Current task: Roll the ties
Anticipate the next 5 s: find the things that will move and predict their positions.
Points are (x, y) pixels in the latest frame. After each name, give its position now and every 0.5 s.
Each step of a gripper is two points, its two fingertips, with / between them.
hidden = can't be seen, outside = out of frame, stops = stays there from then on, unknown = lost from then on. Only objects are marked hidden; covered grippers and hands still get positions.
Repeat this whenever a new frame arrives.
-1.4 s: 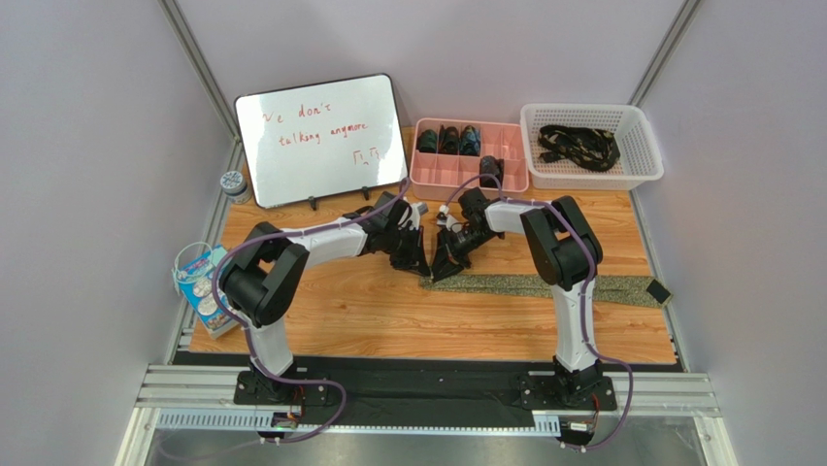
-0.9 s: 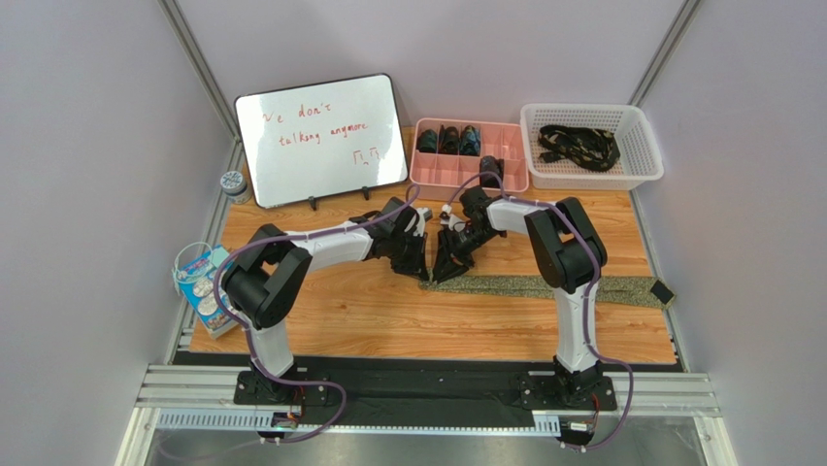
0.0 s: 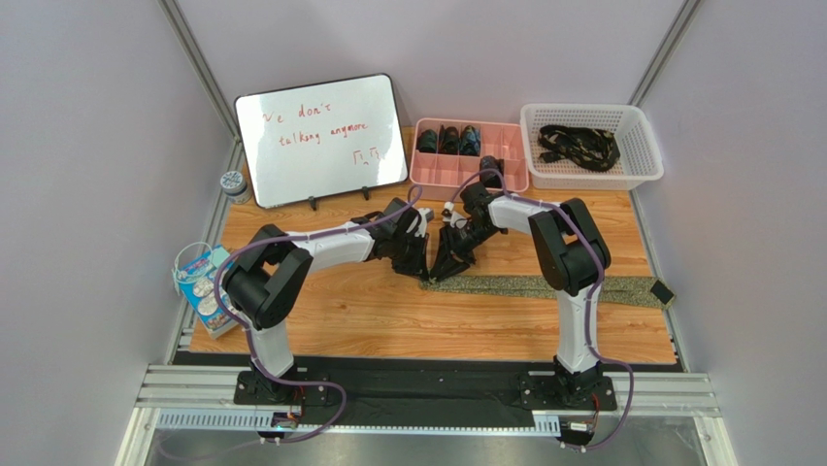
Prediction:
robot's left gripper: (427, 279)/(427, 279) (404, 275)/(417, 279) (413, 261)/(423, 290) (430, 273)/(439, 303) (441, 288)/(444, 306) (432, 290)/(432, 292) (425, 285)/(429, 301) (433, 285)/(436, 294) (432, 284)/(433, 287) (432, 283)/(433, 287) (427, 278)/(432, 292)
robot's right gripper: (432, 277)/(436, 279) (440, 281)/(440, 281) (443, 285)/(443, 285) (450, 295)/(450, 295) (451, 296)/(451, 296) (445, 290)/(445, 290) (444, 288)/(444, 288) (444, 287)/(444, 287) (449, 275)/(455, 278) (442, 278)/(447, 280) (443, 283)/(443, 283)

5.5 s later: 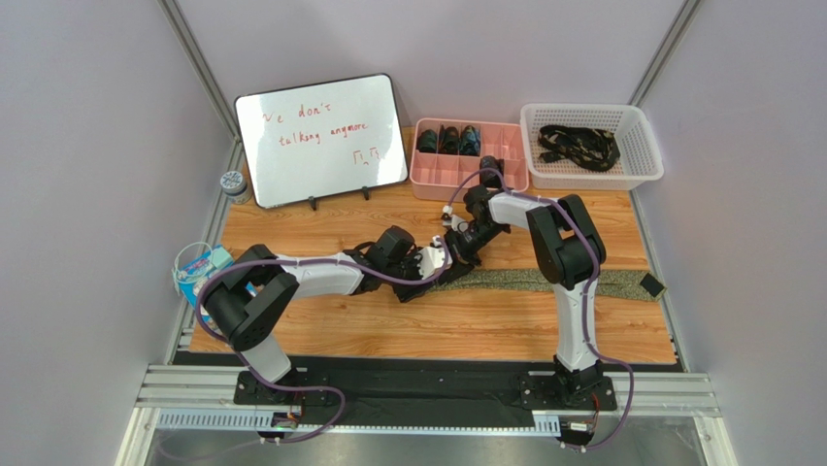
robot's left gripper: (418, 279)/(423, 294) (428, 277)/(431, 287) (439, 274)/(442, 284) stops
robot's right gripper: (443, 283)/(443, 283) (443, 284)/(443, 284) (445, 283)/(445, 283) (446, 283)/(446, 283) (446, 283)/(446, 283) (449, 276)/(455, 280) (458, 270)/(459, 271) (450, 281)/(450, 281) (444, 282)/(444, 282) stops

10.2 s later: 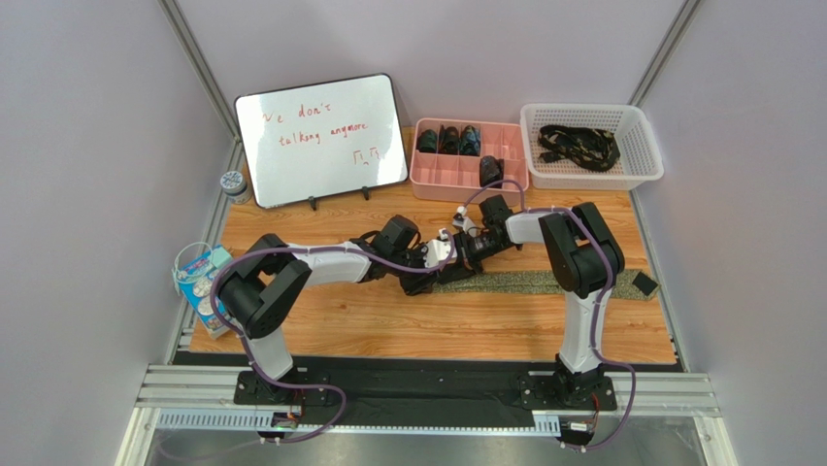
robot's left gripper: (429, 277)/(432, 291) (435, 282)/(436, 285) (437, 278)/(437, 281) (437, 277)/(437, 280) (437, 277)/(437, 280) (435, 272)/(437, 283) (423, 263)/(432, 286) (441, 274)/(447, 293) (448, 283)/(448, 286) (446, 283)/(446, 286) (424, 270)/(429, 287)
robot's right gripper: (441, 282)/(441, 282) (443, 277)/(447, 280) (444, 274)/(455, 281) (446, 270)/(457, 277) (442, 273)/(450, 276) (446, 277)/(446, 277) (448, 279)/(448, 279) (451, 283)/(451, 283) (455, 282)/(461, 285) (460, 284)/(460, 284) (460, 288)/(460, 288)

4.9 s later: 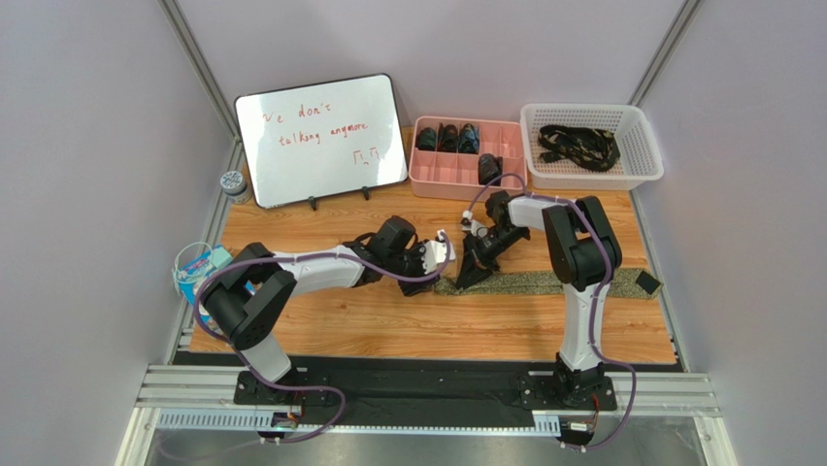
robot's left gripper: (427, 273)/(431, 290) (429, 277)/(433, 297) (442, 275)/(445, 292) (451, 271)/(454, 287) (440, 279)/(442, 292) (456, 274)/(459, 287) stops

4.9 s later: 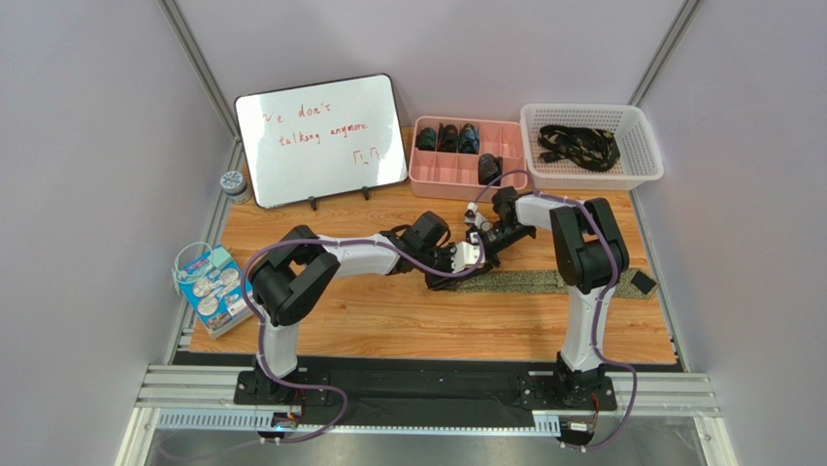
robot's right gripper: (458, 279)/(458, 279) (460, 281)/(460, 281) (462, 281)/(462, 281) (465, 283)/(465, 283) (462, 282)/(462, 282) (459, 280)/(462, 282) (456, 278)/(465, 283) (462, 285)/(462, 285) (462, 285)/(462, 285) (460, 284)/(463, 286) (470, 275)/(476, 278)

